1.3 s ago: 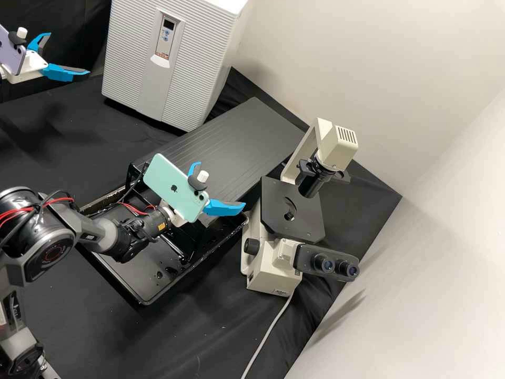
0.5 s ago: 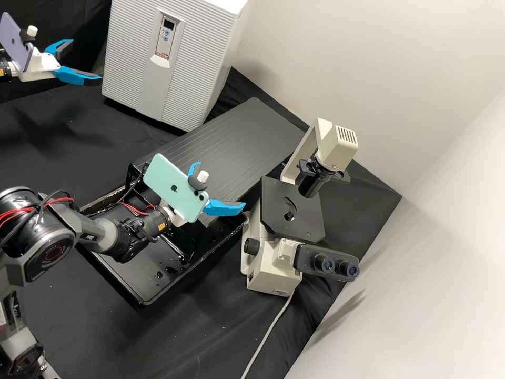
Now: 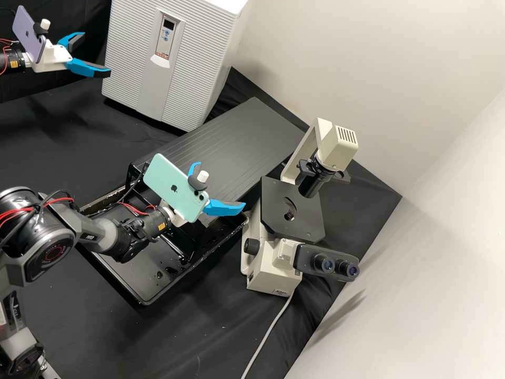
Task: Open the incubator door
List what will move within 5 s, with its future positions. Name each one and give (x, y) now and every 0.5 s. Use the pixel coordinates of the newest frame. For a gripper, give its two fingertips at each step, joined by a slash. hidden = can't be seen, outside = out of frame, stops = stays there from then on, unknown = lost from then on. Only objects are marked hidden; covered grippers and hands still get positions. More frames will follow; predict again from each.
left gripper: (85, 33)/(110, 72) (94, 29)/(119, 68) (103, 25)/(127, 63) (110, 23)/(134, 61) (110, 29)/(132, 65) (110, 35)/(130, 70) (110, 32)/(129, 67) (110, 32)/(127, 60) (110, 32)/(125, 54) (110, 32)/(121, 49) (109, 33)/(115, 46)

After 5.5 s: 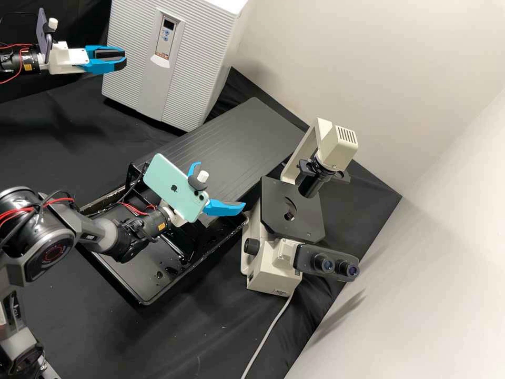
left gripper: (125, 51)/(126, 62) (110, 43)/(116, 56) (86, 24)/(102, 42) (96, 20)/(116, 46) (102, 21)/(125, 53) (109, 26)/(130, 59) (110, 28)/(131, 60) (104, 24)/(127, 57) (107, 22)/(129, 54) (110, 25)/(131, 56) (110, 32)/(131, 62)

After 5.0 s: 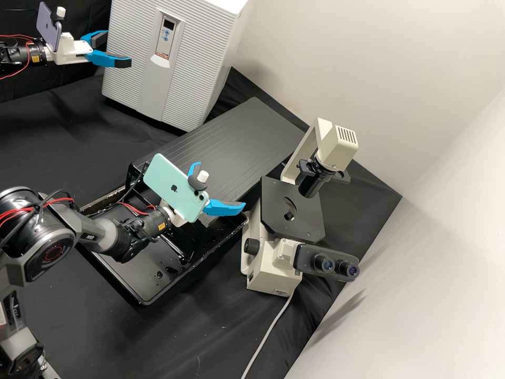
left gripper: (110, 32)/(131, 62) (110, 32)/(132, 62) (110, 32)/(132, 62) (110, 32)/(132, 62) (110, 32)/(132, 61) (111, 31)/(130, 57) (111, 31)/(126, 51) (111, 31)/(122, 46) (112, 36)/(118, 47) (115, 36)/(120, 47) (109, 28)/(116, 40)

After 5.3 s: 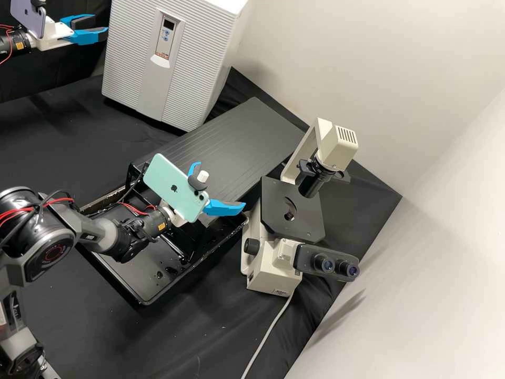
left gripper: (96, 16)/(109, 30) (102, 14)/(122, 37) (102, 16)/(128, 46) (105, 21)/(133, 53) (110, 22)/(137, 54) (111, 22)/(137, 54) (111, 23)/(137, 56) (111, 23)/(137, 56) (111, 23)/(136, 55) (111, 23)/(135, 52) (112, 23)/(133, 46)

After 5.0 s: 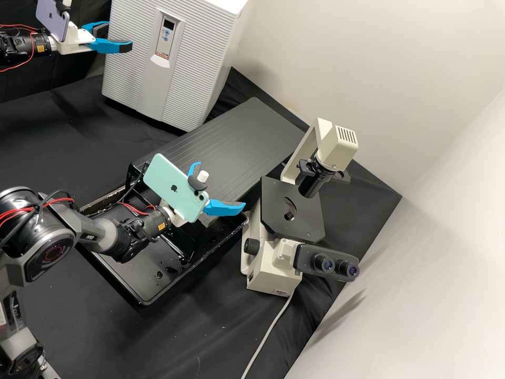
white ribbed incubator door: (164, 56) (164, 56) (164, 56) (164, 56) (164, 56) (164, 56) (163, 57) (161, 60) (161, 64) (167, 73) (179, 82)
left gripper: (112, 23)/(133, 46) (113, 23)/(130, 41) (113, 23)/(128, 38) (113, 23)/(128, 38) (113, 23)/(128, 38) (112, 24)/(126, 38) (111, 25)/(124, 39) (107, 31)/(117, 43) (103, 44)/(111, 56) (107, 63)/(111, 75) (115, 78)/(115, 88)

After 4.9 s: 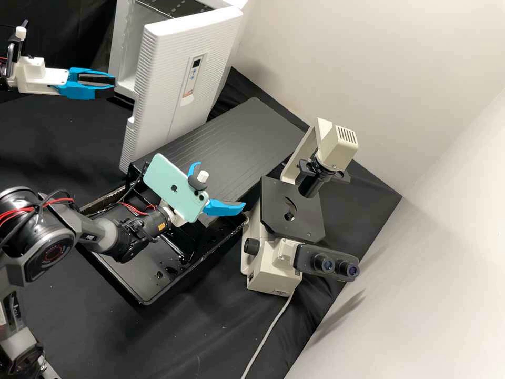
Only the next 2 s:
left gripper: (115, 78)/(115, 90) (115, 76)/(115, 81) (114, 75)/(114, 81) (96, 49)/(103, 61) (77, 47)/(94, 66)

